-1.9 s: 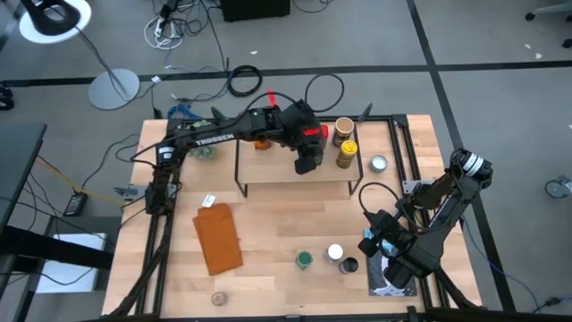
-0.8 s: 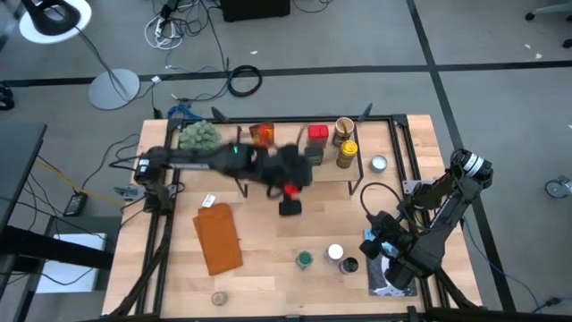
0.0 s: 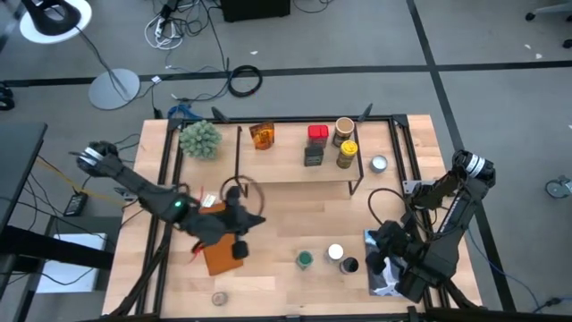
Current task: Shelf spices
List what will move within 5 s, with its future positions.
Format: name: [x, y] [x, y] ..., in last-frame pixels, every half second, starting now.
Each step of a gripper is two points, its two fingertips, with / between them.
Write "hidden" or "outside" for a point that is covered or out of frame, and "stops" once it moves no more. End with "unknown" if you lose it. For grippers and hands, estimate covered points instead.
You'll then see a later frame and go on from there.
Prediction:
robot's left gripper: [265, 219]/[265, 219] [250, 234]/[250, 234] [244, 241]/[244, 241] stops
robot's right gripper: [370, 232]/[370, 232] [357, 244]/[357, 244] [337, 249]/[337, 249] [322, 240]/[322, 235] [316, 253]/[315, 239] [304, 265]/[302, 249] [308, 264]/[302, 243] [311, 270]/[303, 248] [311, 270]/[303, 251] [312, 270]/[302, 253] [307, 270]/[300, 257]

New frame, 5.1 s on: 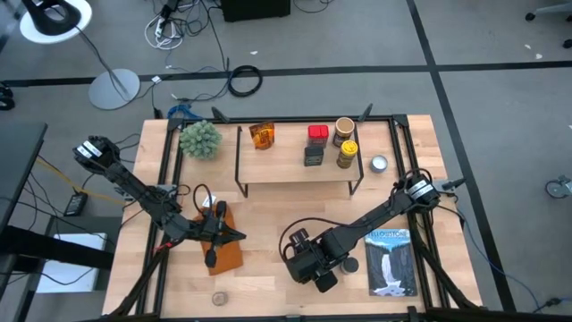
robot's left gripper: [245, 237]/[245, 237] [245, 237]/[245, 237] [245, 237]/[245, 237] [245, 237]/[245, 237] [249, 232]/[249, 232] [255, 224]/[255, 224] stops
robot's right gripper: [307, 269]/[300, 258] [304, 264]/[298, 252] [292, 225]/[289, 212] [290, 170]/[289, 158] [289, 138]/[290, 126] [294, 138]/[294, 127] [295, 141]/[295, 130] [293, 142]/[292, 131] [293, 143]/[293, 127] [293, 143]/[293, 125] [300, 132]/[302, 112]

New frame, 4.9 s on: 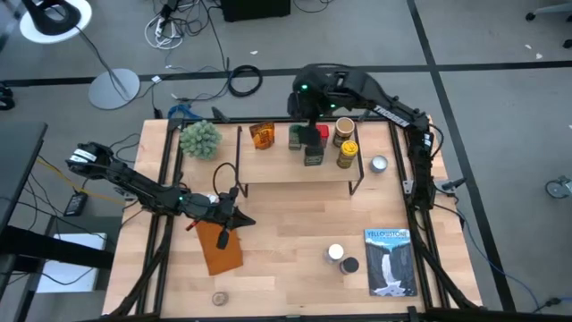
white-lidded spice jar: [333, 254] [333, 254] [333, 254] [333, 254] [333, 254] [333, 254] [333, 254] [333, 254] [333, 254] [328, 253] [313, 249]
robot's right gripper: [293, 132]/[294, 113] [326, 156]/[331, 136] [350, 201]/[360, 181] [359, 234]/[370, 218] [363, 245]/[366, 242] [348, 250]/[348, 250] [331, 242]/[331, 242] [338, 242]/[338, 242] [349, 237]/[349, 237] [347, 256]/[347, 256] [320, 253]/[320, 253]

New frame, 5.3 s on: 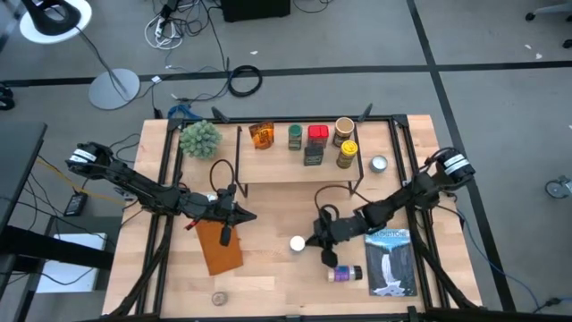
robot's left gripper: [257, 217]/[256, 217] [257, 217]/[256, 218] [257, 216]/[255, 228] [258, 210]/[256, 223] [259, 213]/[258, 230] [279, 228]/[280, 244] [286, 238]/[287, 254] [290, 236]/[291, 252] [293, 234]/[292, 251] [297, 233]/[297, 250] [299, 234]/[299, 249]
robot's right gripper: [305, 245]/[305, 245] [316, 239]/[316, 239] [327, 237]/[327, 237] [327, 236]/[327, 236] [327, 236]/[327, 236] [327, 238]/[327, 238] stops

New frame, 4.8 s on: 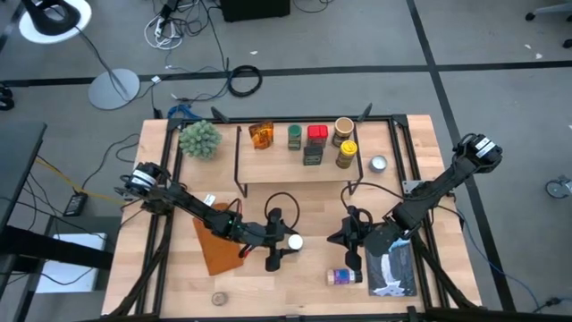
white-lidded spice jar: [295, 244] [296, 243] [298, 241] [293, 210] [289, 169] [289, 157] stops
robot's left gripper: [299, 234]/[299, 250] [299, 235]/[299, 248] [302, 235]/[302, 249] [296, 200]/[297, 215] [291, 156]/[294, 169] [291, 146]/[293, 159] stops

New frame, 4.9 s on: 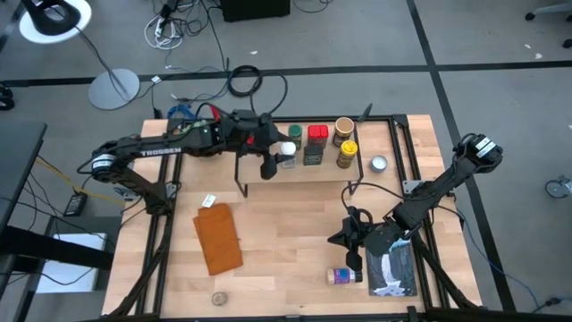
robot's left gripper: [292, 140]/[294, 156] [283, 162]/[283, 163] [257, 202]/[257, 202] [246, 219]/[246, 219] stops
robot's right gripper: [328, 241]/[328, 241] [329, 243]/[329, 243] [332, 246]/[332, 246] [333, 249]/[333, 249] [343, 256]/[343, 252] [347, 269]/[349, 254] [343, 274]/[343, 257] [339, 286]/[338, 266] [340, 282]/[340, 263] [344, 278]/[345, 261] [335, 262]/[335, 254]

